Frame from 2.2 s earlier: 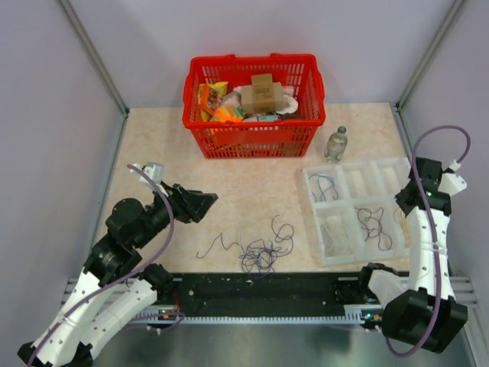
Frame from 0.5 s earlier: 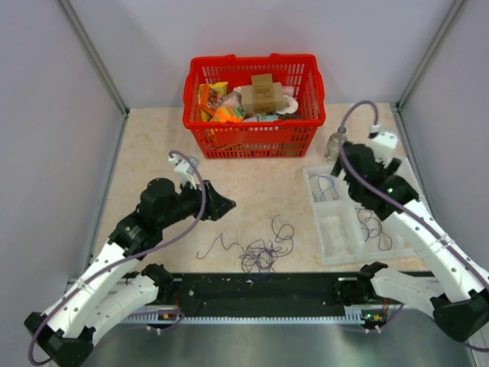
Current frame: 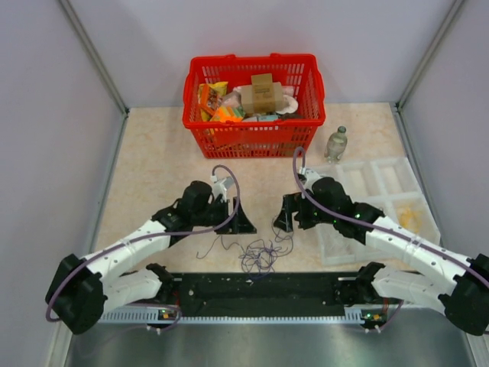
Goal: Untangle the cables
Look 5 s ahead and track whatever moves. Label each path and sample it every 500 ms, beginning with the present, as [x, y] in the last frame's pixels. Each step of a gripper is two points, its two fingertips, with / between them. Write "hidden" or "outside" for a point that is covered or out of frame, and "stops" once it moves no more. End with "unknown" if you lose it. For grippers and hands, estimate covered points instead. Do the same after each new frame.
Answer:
purple cable: [254, 249] [254, 249] [249, 248] [231, 207] [210, 172] [218, 178] [209, 206] [225, 173] [218, 194] [212, 207] [305, 190]
purple cable: [261, 253] [261, 253] [258, 253] [250, 239] [248, 236] stops
purple cable: [258, 253] [258, 253] [255, 253] [245, 241] [243, 236] stops
robot's left gripper: [243, 231]/[256, 231] [256, 239]/[261, 240] [259, 228]/[259, 228] [225, 168]/[225, 168] [109, 117]/[109, 117] [199, 148]/[199, 148] [216, 158]/[216, 158] [213, 155]/[213, 155] [211, 155]/[211, 155] [209, 155]/[209, 155] [169, 170]/[192, 173]
robot's right gripper: [274, 224]/[294, 218] [273, 252]/[283, 249] [264, 254]/[271, 252] [265, 237]/[265, 237] [257, 227]/[269, 224] [250, 183]/[267, 160] [220, 198]/[227, 172] [212, 183]/[225, 171] [212, 178]/[221, 170] [211, 175]/[211, 174] [295, 163]/[295, 163]

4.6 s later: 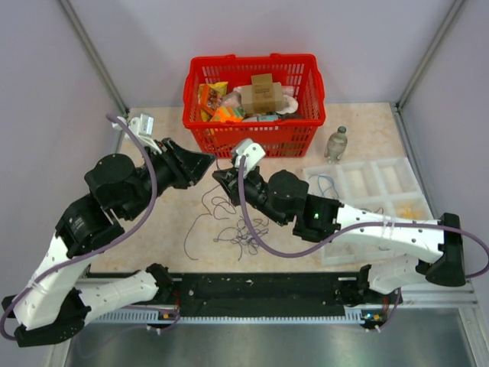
purple cable: [210, 210] [338, 182] [358, 192] [367, 207] [372, 220] [372, 227] stops
robot's left gripper: [204, 156]/[212, 155] [174, 171]/[198, 175] [196, 181]/[219, 186] [204, 184]/[224, 189] [210, 188]/[230, 194] [209, 191]/[228, 195] [210, 194]/[230, 198] [226, 204]/[247, 208] [242, 223]/[253, 227] [248, 230]/[254, 232] [250, 234]/[250, 234]
robot's right gripper: [214, 173]/[214, 173] [335, 156]/[335, 156] [392, 175]/[392, 176] [421, 187]/[421, 187] [384, 203]/[385, 204] [376, 223]/[376, 224] [364, 221]/[370, 226] [362, 198]/[387, 217] [276, 225]/[288, 222] [261, 233]/[266, 232] [260, 234]/[265, 232]

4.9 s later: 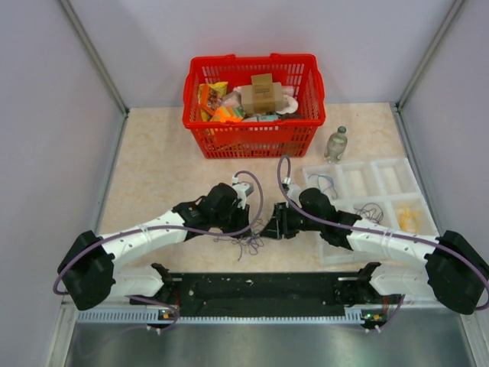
purple cable: [248, 236] [248, 232] [248, 228] [249, 225] [250, 222] [238, 219] [224, 217] [211, 214] [236, 217] [235, 247] [259, 231]
purple cable: [244, 236] [246, 236] [245, 232] [244, 229] [244, 226] [204, 216] [158, 204] [112, 192] [147, 164] [190, 217] [237, 233]
robot's left gripper: [250, 233]/[251, 234] [249, 219]/[249, 219] [213, 173]/[213, 173] [226, 181]/[226, 181] [245, 196]/[245, 196] [246, 198]/[246, 198] [167, 177]/[167, 177] [60, 135]/[60, 135] [26, 109]/[26, 109] [198, 168]/[198, 168] [200, 195]/[218, 197]
robot's right gripper: [260, 234]/[265, 232] [257, 236]/[265, 233] [250, 218]/[265, 209] [247, 161]/[262, 160] [236, 199]/[247, 195] [233, 216]/[233, 215] [249, 200]/[250, 200] [252, 201]/[252, 201] [265, 200]/[265, 200] [269, 171]/[269, 171] [258, 178]/[258, 178]

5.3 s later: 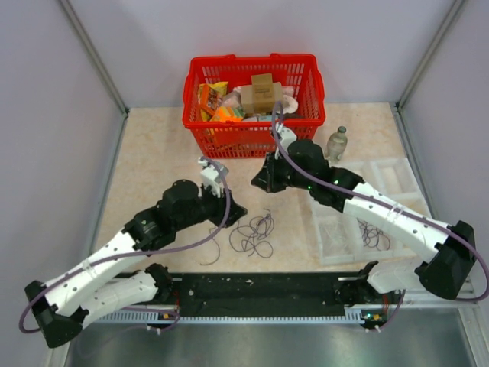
purple cable: [258, 232] [258, 232] [258, 232] [258, 231] [257, 228] [249, 226] [247, 227] [247, 227] [248, 227] [247, 224] [240, 209]
purple cable: [237, 239] [238, 241] [238, 241] [239, 240] [241, 239] [236, 236] [236, 237] [236, 237] [237, 237] [238, 235] [239, 223]
robot's left gripper: [238, 206]/[246, 211] [256, 224]/[265, 231] [251, 231]/[254, 232] [258, 224]/[264, 227] [257, 221]/[257, 221] [240, 215]/[240, 215] [243, 215]/[243, 215] [244, 214]/[244, 214] [244, 214]/[244, 214] [244, 214]/[244, 214] [208, 211]/[208, 211]
robot's right gripper: [252, 181]/[253, 181] [253, 179]/[254, 179] [253, 175]/[254, 175] [253, 173]/[253, 173] [256, 179]/[264, 178] [270, 204]/[289, 198] [248, 206]/[251, 204] [246, 211]/[251, 206] [248, 212]/[253, 208] [247, 207]/[247, 207] [267, 196]/[267, 196]

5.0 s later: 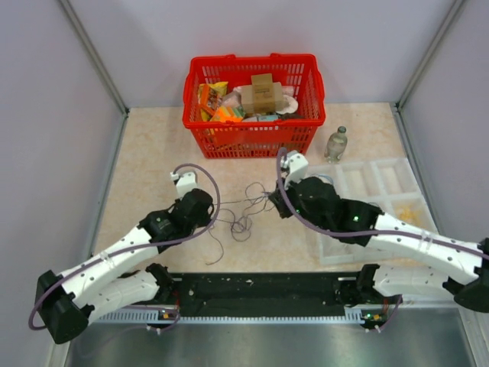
purple cable: [239, 208] [229, 183] [151, 170] [137, 179] [123, 179] [115, 198] [144, 161] [171, 188] [197, 215] [204, 222] [209, 218]
purple cable: [239, 222] [260, 219] [256, 225] [256, 225] [258, 226] [260, 223] [252, 224] [251, 224] [251, 225] [251, 227] [246, 196]
robot's left gripper: [205, 211]/[205, 211] [153, 183]/[153, 183] [40, 151]/[40, 151] outside outside outside [62, 65]/[62, 65] [118, 117]/[118, 117] [181, 190]/[181, 190] [200, 209]/[200, 209] [213, 217]/[213, 217]
robot's right gripper: [270, 194]/[270, 194] [297, 183]/[297, 183] [287, 203]/[287, 203] [288, 208]/[289, 208] [292, 211]/[293, 211] [289, 208]/[289, 208] [267, 193]/[285, 187] [265, 223]/[281, 221] [270, 228]/[278, 228] [273, 226]/[274, 226] [278, 149]/[278, 148]

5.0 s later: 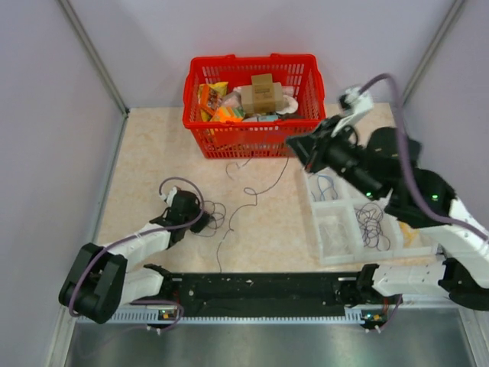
purple cable: [209, 217] [192, 208] [181, 203] stops
purple cable: [246, 193] [292, 171] [279, 179] [258, 193] [273, 208] [271, 225] [272, 236] [273, 239] [282, 227] [312, 202] [338, 211]
robot's left gripper: [211, 217]/[211, 217] [186, 210]/[186, 210] [161, 188]/[173, 178] [184, 190]/[195, 186] [190, 190]/[201, 188] [193, 192]/[203, 189] [194, 193]/[204, 191] [195, 194]/[205, 191] [195, 194]/[205, 192] [197, 194]/[206, 192] [203, 195]/[211, 195]
robot's right gripper: [286, 138]/[287, 138] [383, 58]/[383, 58] [286, 101]/[286, 101] [269, 150]/[269, 149] [262, 160]/[263, 159] [281, 199]/[282, 199] [278, 220]/[283, 218] [277, 228]/[296, 222] [287, 222]/[287, 222] [329, 169]/[329, 169] [390, 183]/[391, 183]

